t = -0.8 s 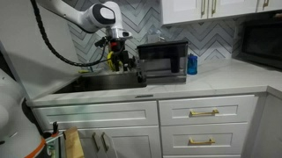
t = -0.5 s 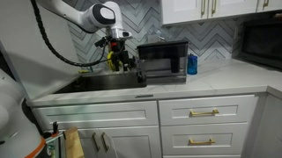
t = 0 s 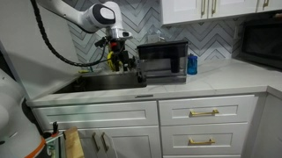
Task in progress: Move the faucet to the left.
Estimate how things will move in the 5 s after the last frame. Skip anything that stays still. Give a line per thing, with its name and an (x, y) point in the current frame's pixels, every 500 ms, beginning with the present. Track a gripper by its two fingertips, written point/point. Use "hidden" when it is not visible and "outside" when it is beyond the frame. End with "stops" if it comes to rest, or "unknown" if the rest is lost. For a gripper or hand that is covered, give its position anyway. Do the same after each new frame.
gripper: (126, 71)/(118, 72) (121, 67)/(112, 68) (119, 55)/(109, 58) (121, 52)/(110, 55) (117, 52)/(106, 54) (118, 56)/(107, 57) (119, 58)/(108, 58) (120, 58)/(110, 59) (117, 59)/(113, 59) (117, 60)/(113, 60) (117, 64)/(113, 64)

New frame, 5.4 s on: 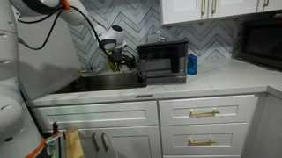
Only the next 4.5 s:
gold spring-neck faucet: (112, 49) (111, 49) (107, 48) (102, 48) stops
gripper: (118, 65)/(114, 65) (116, 61)/(112, 61) (108, 57)/(104, 57) (96, 57)/(92, 57) (92, 58)/(88, 58) (96, 55)/(88, 57) (102, 52)/(92, 55) (106, 51)/(94, 53) (104, 43)/(91, 43) (100, 37)/(86, 36)

